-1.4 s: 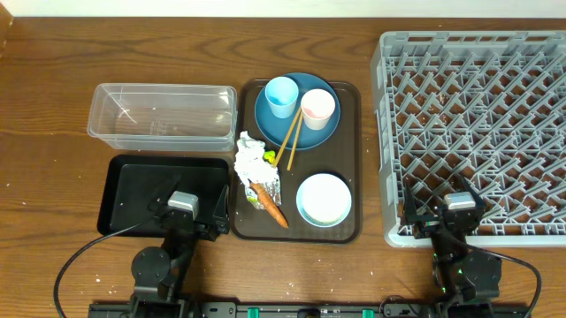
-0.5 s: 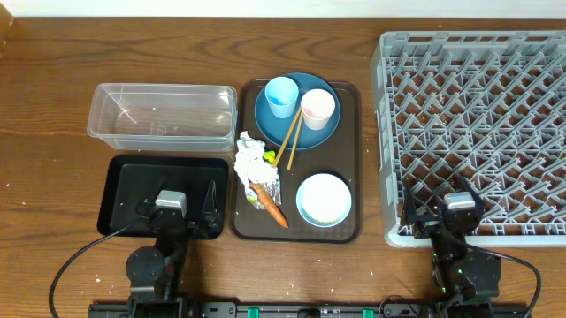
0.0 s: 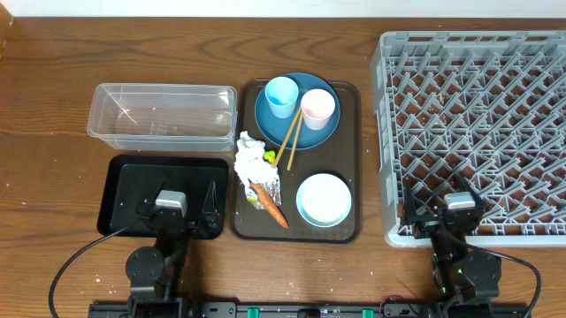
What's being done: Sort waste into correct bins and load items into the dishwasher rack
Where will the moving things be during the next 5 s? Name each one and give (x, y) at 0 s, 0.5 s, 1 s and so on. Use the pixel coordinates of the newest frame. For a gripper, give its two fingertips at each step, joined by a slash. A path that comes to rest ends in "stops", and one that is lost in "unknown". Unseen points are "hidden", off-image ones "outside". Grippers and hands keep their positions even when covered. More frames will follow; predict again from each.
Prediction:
robot's left gripper: (169, 178)/(214, 184) (169, 178)/(214, 184) (169, 178)/(214, 184) (169, 178)/(214, 184) (176, 177)/(220, 186) (225, 191)/(256, 216) (204, 205)/(242, 224) (213, 218)/(247, 211) (232, 219)/(239, 216) (227, 221)/(228, 221) (234, 221)/(235, 221)

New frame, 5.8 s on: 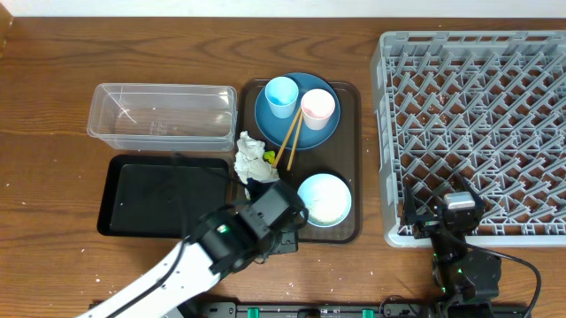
orange carrot: hidden hidden hidden (269, 205) (268, 206) (267, 208) hidden hidden hidden (251, 211) (218, 201)
robot's left gripper: (289, 235)/(290, 235) (278, 231)/(282, 231) (272, 212)/(286, 210) (264, 207)/(278, 203) (264, 211)/(278, 206) (263, 213)/(277, 208) (264, 216)/(277, 211) (266, 213)/(273, 211) (274, 207)/(280, 205) (265, 212)/(271, 211) (214, 199)/(219, 196)

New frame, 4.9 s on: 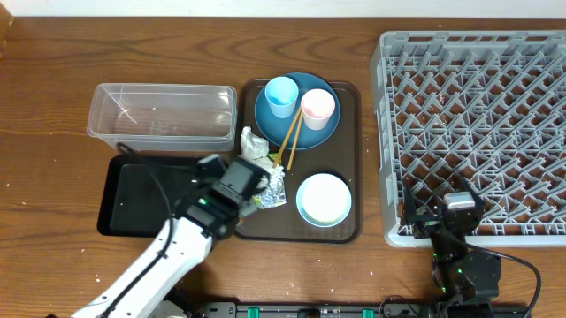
orange carrot: (226, 202) (183, 196) (164, 201) (156, 215) (152, 223) stops
yellow and silver wrapper: (268, 182) (268, 182) (268, 182) (268, 182) (268, 182) (268, 182) (268, 182) (267, 178) (266, 172) (260, 162) (234, 133)
crumpled white napkin: (262, 170) (262, 170) (262, 170) (262, 170) (262, 170) (262, 170) (262, 170) (262, 175) (262, 180) (263, 183) (270, 180)
robot's left gripper: (226, 201)/(232, 198) (180, 198)/(185, 193) (163, 205)/(167, 200) (156, 217)/(167, 203) (164, 195)/(178, 181) (201, 197)/(215, 187) (242, 194)/(258, 189) (256, 198)/(271, 195) (262, 191)/(265, 191) (260, 182)/(261, 182) (226, 158)/(227, 158)

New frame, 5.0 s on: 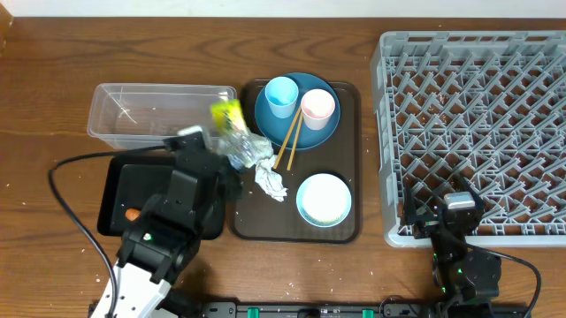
yellow and silver wrapper: (234, 133) (190, 92) (164, 97) hidden (175, 122) stops
robot's left gripper: (226, 158)/(227, 158) (189, 117)/(190, 116) (168, 125)/(172, 121) (186, 146)/(210, 124) (210, 200)/(232, 181) (235, 191)/(259, 182) (251, 182)/(274, 175) (254, 187)/(273, 181) (260, 186)/(277, 183) stops

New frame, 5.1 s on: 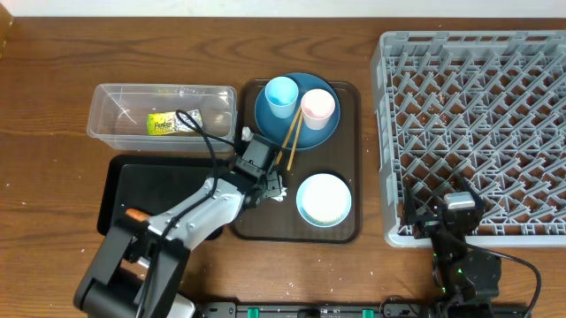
crumpled white napkin: (270, 180) (268, 180) (266, 185) (257, 168) (235, 142) (211, 122) (207, 117) (205, 119) (203, 121) stops
robot's left gripper: (259, 182)/(274, 180) (262, 180)/(269, 179) (261, 187)/(262, 186) (257, 177)/(258, 177) (227, 131)/(228, 131) (195, 125)/(198, 124) (202, 118)/(204, 116) (197, 117)/(207, 112) (193, 117)/(207, 111) (180, 123)/(204, 112) (224, 140)/(254, 134)

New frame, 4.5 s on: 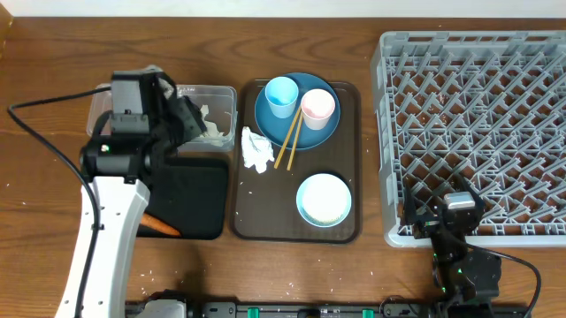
robot's left gripper: (180, 123)/(204, 112) (224, 140)/(254, 134) (241, 146)/(266, 140) (244, 154)/(264, 149) (245, 153)/(265, 148) (251, 152)/(271, 149) (249, 152)/(269, 149) (250, 158)/(269, 155) (251, 156)/(271, 153) (248, 161)/(269, 159) (250, 161)/(275, 158)

